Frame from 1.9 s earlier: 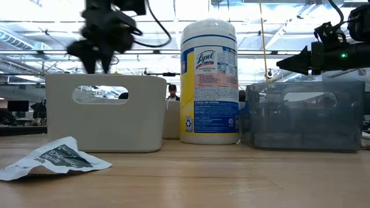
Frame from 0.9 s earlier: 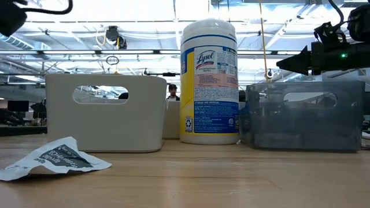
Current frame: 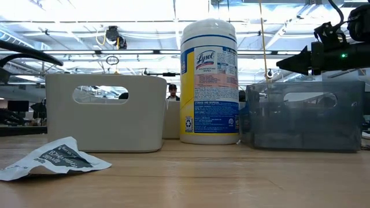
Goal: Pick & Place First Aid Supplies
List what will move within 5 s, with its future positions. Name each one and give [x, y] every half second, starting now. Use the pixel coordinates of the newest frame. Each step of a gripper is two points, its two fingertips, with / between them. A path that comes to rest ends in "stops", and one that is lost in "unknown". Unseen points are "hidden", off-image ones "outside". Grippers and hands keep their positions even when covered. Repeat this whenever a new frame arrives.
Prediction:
robot's left gripper: outside outside outside outside [17, 61]/[17, 61] [71, 82]/[71, 82] [117, 88]/[117, 88] [163, 95]/[163, 95] [171, 110]/[171, 110] [171, 113]/[175, 111] [162, 97]/[172, 93]

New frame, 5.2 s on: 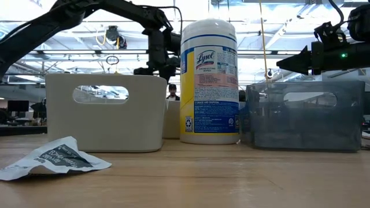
small white packet: hidden hidden hidden hidden hidden hidden hidden hidden hidden [91, 68] [110, 85]
robot's left gripper: [152, 94]/[163, 91] [133, 92]/[145, 89] [52, 78]/[63, 71] outside outside outside outside outside outside [78, 57]/[78, 57] [113, 86]/[113, 86]

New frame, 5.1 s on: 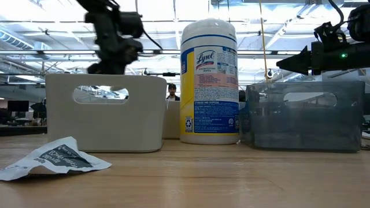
white wipe packet with dark label: [55, 159] [55, 159] [55, 159] [55, 159] [55, 159] [55, 159] [55, 159] [55, 159] [55, 159] [55, 159] [44, 161]
small white packet: [114, 90] hidden [168, 105] hidden hidden hidden hidden hidden hidden hidden hidden
robot's left gripper: [121, 88]/[121, 88] [160, 87]/[160, 87] [171, 106]/[171, 106] [171, 110]/[177, 108] [159, 92]/[166, 87] [149, 68]/[150, 60] [132, 24]/[123, 5] outside outside [47, 117]/[74, 115] [39, 154]/[48, 160]

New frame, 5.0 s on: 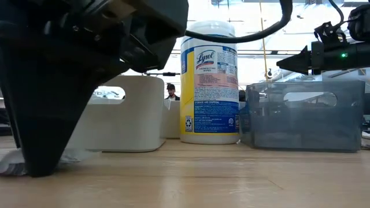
white wipe packet with dark label: [44, 161] [51, 113] hidden hidden hidden hidden hidden hidden hidden hidden hidden
robot's left gripper: [39, 154]/[48, 160] [50, 113]/[50, 113] outside outside outside outside outside outside outside outside outside
robot's right gripper: [277, 66]/[279, 68] [277, 66]/[279, 68] [277, 68]/[280, 65] [276, 52]/[277, 66] [284, 23]/[276, 44] outside/[273, 23] outside outside outside outside outside

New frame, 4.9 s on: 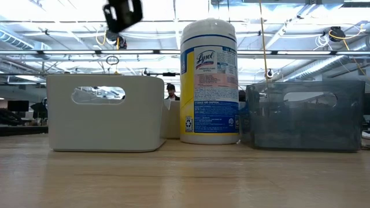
Lysol wipes canister: [209, 81] [209, 81] [209, 81] [203, 82] [198, 82] stops
robot's left gripper: outside outside [61, 15]/outside [71, 30]/[63, 20] [76, 36]/[67, 25] [93, 57]/[89, 51] [100, 65]/[97, 59] [101, 72]/[100, 67] [100, 74]/[100, 69] [100, 79]/[100, 74] [100, 79]/[100, 74]
robot's right gripper: outside [274, 49]/[274, 49] [280, 98]/[279, 99] [265, 93]/[261, 98] [243, 84]/[242, 90] [248, 81]/[247, 88] [252, 80]/[250, 88] [257, 79]/[254, 88] [262, 78]/[257, 88] [281, 65]/[275, 82] [292, 18]/[287, 42]

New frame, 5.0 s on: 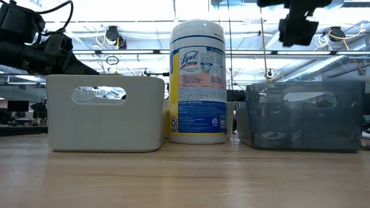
flat printed sachet: hidden hidden hidden hidden hidden hidden hidden [339, 16] [296, 50] [271, 76] [272, 84]
robot's right gripper: [292, 18]/[287, 42] outside outside outside outside outside outside [334, 20]/[334, 20] [292, 57]/[292, 57] [273, 77]/[273, 77] [267, 90]/[267, 90]

